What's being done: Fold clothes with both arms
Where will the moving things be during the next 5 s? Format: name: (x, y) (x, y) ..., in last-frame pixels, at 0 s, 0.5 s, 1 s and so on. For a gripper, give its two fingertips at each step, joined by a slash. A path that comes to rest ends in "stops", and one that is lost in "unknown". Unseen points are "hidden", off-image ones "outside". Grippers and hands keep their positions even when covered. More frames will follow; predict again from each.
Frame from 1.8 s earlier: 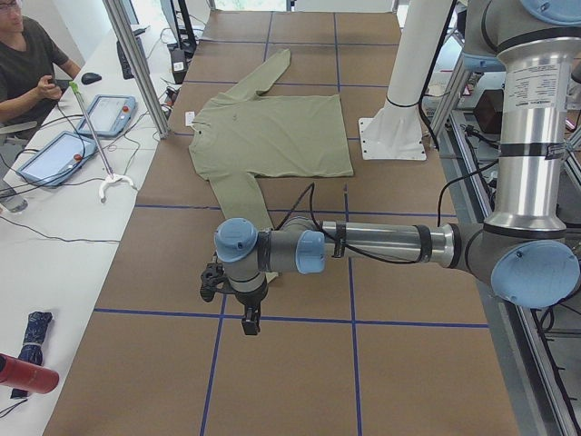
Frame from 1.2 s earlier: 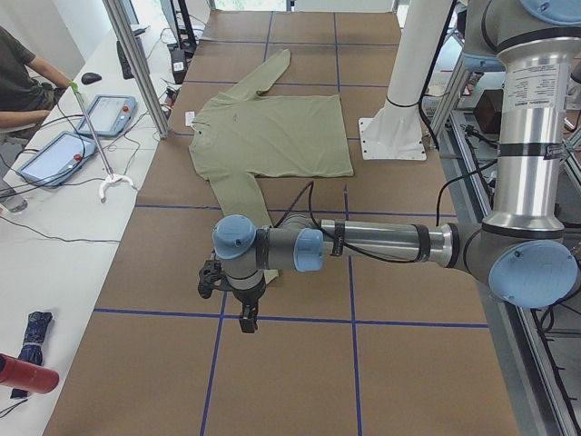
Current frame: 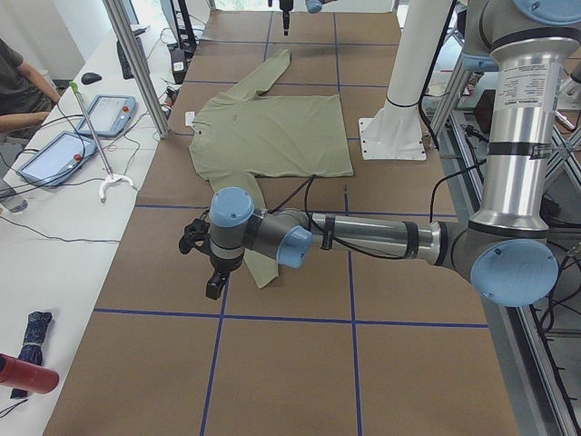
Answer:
robot's right gripper: (287, 37)/(286, 30) (288, 50)/(288, 42) (289, 54)/(288, 47) (289, 56)/(288, 48) (290, 56)/(290, 48) (290, 55)/(290, 53) (289, 54)/(289, 54) (276, 55)/(276, 55) (254, 64)/(254, 63) (246, 88)/(246, 88) (258, 123)/(258, 123)

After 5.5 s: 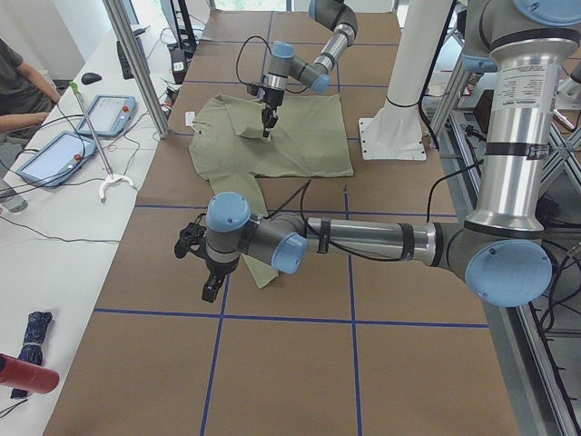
robot's left gripper: (212, 297)/(226, 269) (212, 297)/(226, 269) (211, 297)/(225, 269) (211, 287)/(222, 259) (243, 289)/(245, 261) (261, 281)/(256, 255) (269, 281)/(262, 257) (272, 285)/(265, 262) (271, 285)/(266, 266) stops
robot's right gripper: (265, 137)/(265, 137) (267, 145)/(266, 144) (271, 154)/(266, 148) (265, 139)/(263, 131) (265, 100)/(265, 91) (264, 72)/(263, 63) (265, 59)/(264, 50) stops

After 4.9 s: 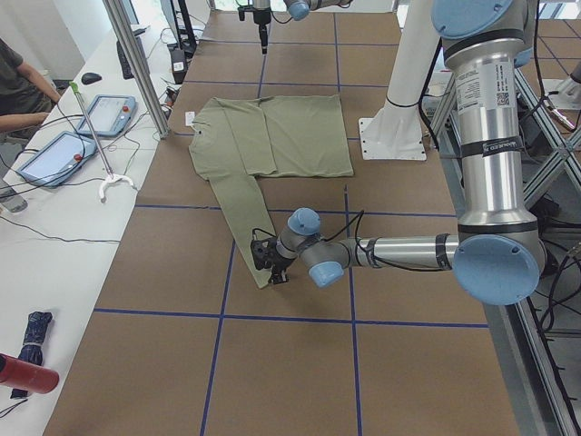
olive green long-sleeve shirt: (263, 153) (264, 151) (264, 149) (265, 147) (267, 142) (268, 140) stops
robot's left gripper: (270, 281)/(267, 268) (275, 273)/(274, 272) (271, 241)/(271, 240) (246, 186)/(246, 186) (228, 134)/(228, 134) (247, 94)/(247, 94) (255, 90)/(254, 90) (269, 88)/(267, 85) (273, 102)/(266, 88) (277, 114)/(272, 97) (288, 135)/(286, 118)
robot's right gripper: (266, 55)/(265, 47) (266, 55)/(265, 47) (272, 52)/(271, 44) (280, 45)/(279, 37) (284, 41)/(282, 33) (286, 38)/(284, 29) (286, 38)/(284, 29) (285, 38)/(284, 29) (286, 38)/(284, 30) (285, 46)/(285, 39) (298, 64)/(299, 57)

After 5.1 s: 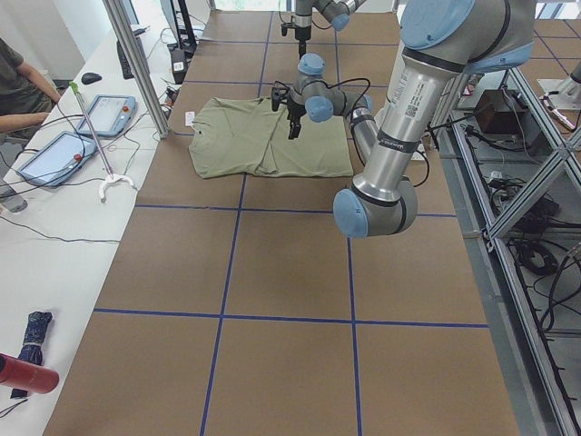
robot's left gripper: (289, 138)/(288, 120) (299, 147)/(299, 128) (300, 146)/(300, 126) (301, 145)/(300, 126) (301, 147)/(301, 128) (302, 148)/(301, 129) (302, 147)/(302, 128) (303, 150)/(302, 131) (329, 159)/(326, 141) (348, 171)/(342, 155) (349, 176)/(344, 162)
robot's right gripper: (301, 67)/(301, 60) (319, 87)/(318, 78) (332, 97)/(330, 88) (336, 100)/(334, 92) (337, 101)/(335, 95) (337, 101)/(335, 96) (336, 100)/(336, 98) (336, 99)/(336, 98) (335, 93)/(335, 93) (333, 91)/(333, 91) (332, 90)/(332, 90)

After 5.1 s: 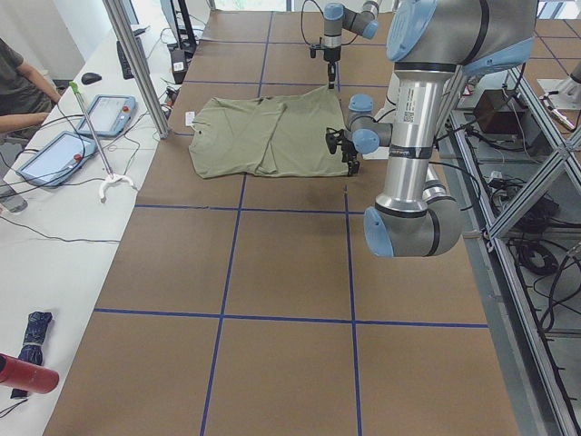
olive green long-sleeve shirt: (271, 135) (271, 135) (271, 135) (271, 135) (277, 133) (286, 130) (286, 130) (284, 130) (277, 131) (271, 132) (268, 132)
robot's left gripper: (349, 177)/(344, 163) (351, 179)/(347, 168) (350, 177)/(348, 170) (349, 172)/(349, 171) (353, 159)/(353, 158) (366, 150)/(366, 150) (377, 143)/(377, 143) (359, 132)/(358, 131) (314, 131)/(314, 130) (273, 140)/(273, 139) (250, 158)/(250, 157)
robot's right gripper: (332, 90)/(332, 89) (331, 89)/(331, 89) (331, 88)/(331, 88) (331, 88)/(331, 88) (335, 83)/(335, 83) (354, 76)/(354, 76) (366, 72)/(366, 72) (346, 70)/(346, 70) (311, 70)/(311, 70) (271, 75)/(271, 75) (246, 80)/(247, 79)

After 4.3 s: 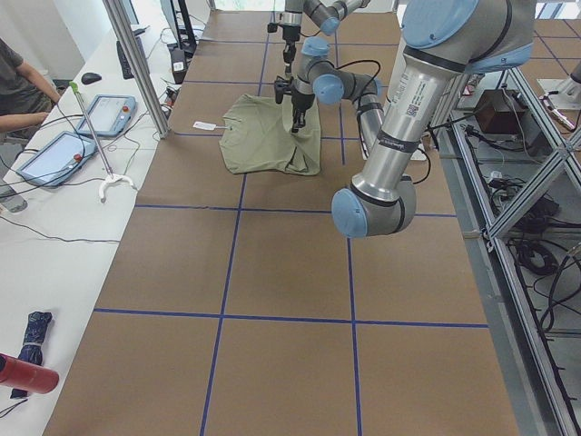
olive green long-sleeve shirt: (273, 132) (270, 132) (266, 132) (262, 133) stops
robot's left gripper: (293, 133)/(293, 132) (259, 151)/(259, 151) (245, 160)/(245, 159) (238, 166)/(238, 165) (234, 168)/(234, 168) (233, 164)/(233, 164) (231, 161)/(231, 161) (228, 165)/(227, 157) (228, 163)/(227, 147) (232, 154)/(231, 138) (233, 153)/(232, 137)
robot's right gripper: (288, 74)/(288, 73) (258, 78)/(258, 78) (241, 81)/(241, 81) (239, 83)/(239, 82) (238, 83)/(238, 82) (237, 83)/(238, 83) (237, 83)/(237, 83) (236, 85)/(239, 82) (248, 91)/(254, 85) (278, 90)/(282, 84) (288, 95)/(291, 89)

